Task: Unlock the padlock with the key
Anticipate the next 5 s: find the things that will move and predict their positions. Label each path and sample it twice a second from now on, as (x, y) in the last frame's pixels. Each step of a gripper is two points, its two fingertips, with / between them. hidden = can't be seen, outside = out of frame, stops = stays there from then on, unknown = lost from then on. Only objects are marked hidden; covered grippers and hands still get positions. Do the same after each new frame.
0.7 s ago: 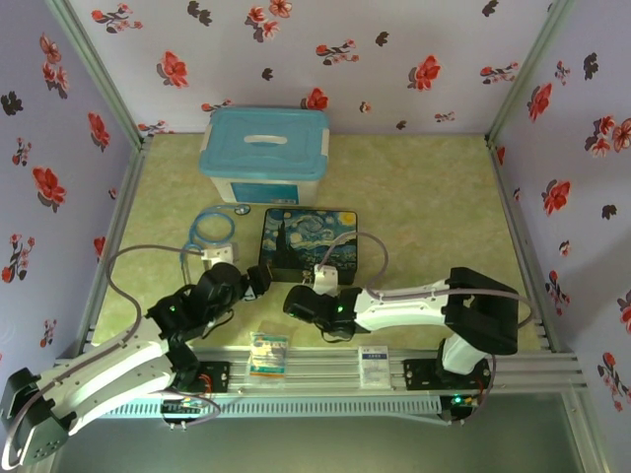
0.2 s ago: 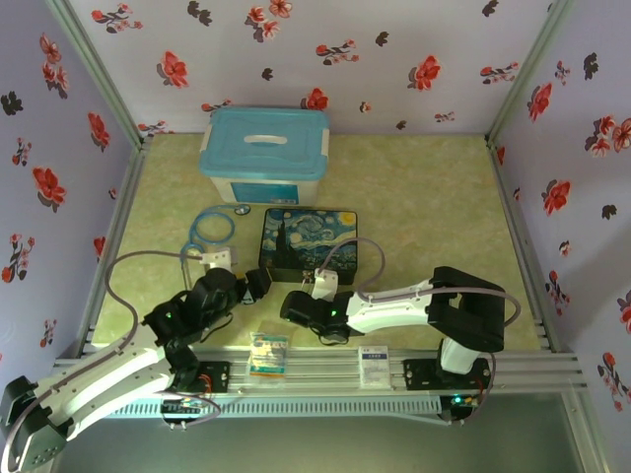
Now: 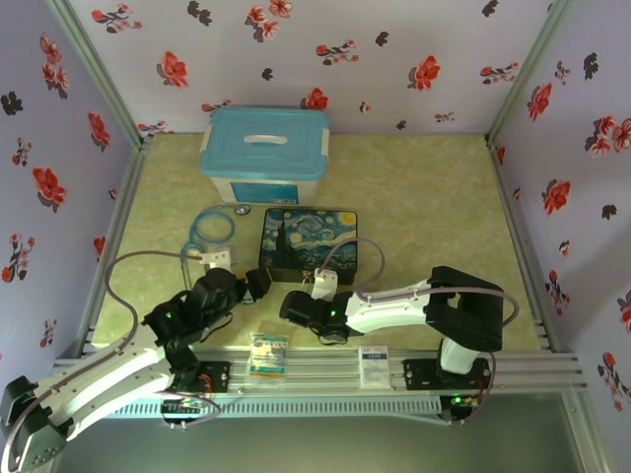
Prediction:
Starry Night patterned tin box: (309, 245) (309, 245) (309, 244) (310, 242) (311, 240) (311, 237) (313, 234) (314, 233) (315, 232) stops
brass padlock with long shackle: (306, 288) (306, 288) (305, 287) (305, 286) (305, 282) (306, 279) (310, 275) (312, 272) (311, 269) (322, 266) (336, 263)
small metal key: hidden hidden hidden hidden hidden hidden hidden hidden (298, 278) (309, 275) (322, 272)
robot's left gripper: (244, 275)/(265, 271) (243, 275)/(265, 271) (242, 275)/(264, 270) (235, 258)/(264, 254) (251, 239)/(275, 239) (258, 236)/(276, 237) (258, 236)/(275, 237) (257, 235)/(274, 236) (258, 232)/(282, 231) (266, 227)/(279, 226) (261, 226)/(274, 225)
robot's right gripper: (302, 301)/(319, 304) (303, 299)/(316, 302) (304, 296)/(313, 299) (305, 294)/(312, 297) (300, 286)/(306, 291) (300, 282)/(304, 287) (303, 280)/(306, 285) (309, 275)/(313, 280) (307, 270)/(308, 276) (318, 270)/(319, 276) (327, 265)/(328, 270)

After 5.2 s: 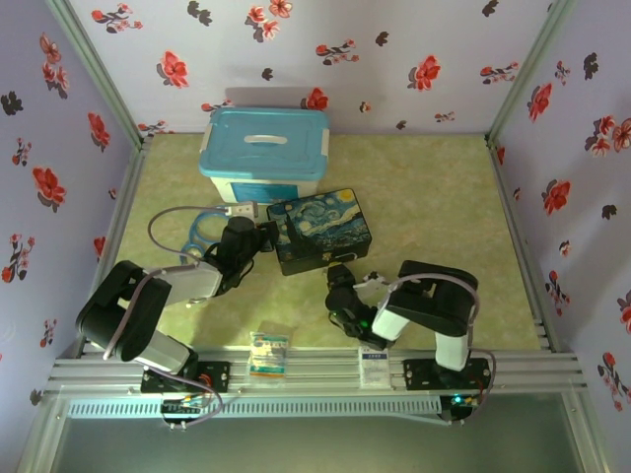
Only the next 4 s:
brass padlock with long shackle: (339, 262) hidden hidden (399, 289) (404, 288) stops
small metal key: (325, 272) hidden hidden (399, 304) (405, 302) stops
robot's left gripper: (259, 226)/(272, 224) (257, 223)/(270, 221) (263, 214)/(279, 212) (268, 211)/(285, 208) (262, 215)/(283, 212) (264, 220)/(287, 216) (274, 217)/(295, 213) (197, 193)/(234, 188) (166, 226)/(203, 221)
robot's right gripper: (335, 264)/(336, 269) (363, 259)/(365, 265) (391, 267)/(398, 271) (393, 295)/(401, 296) (401, 292)/(412, 291) (400, 287)/(419, 285) (404, 254)/(433, 256) (440, 213)/(476, 227) (436, 223)/(471, 233)

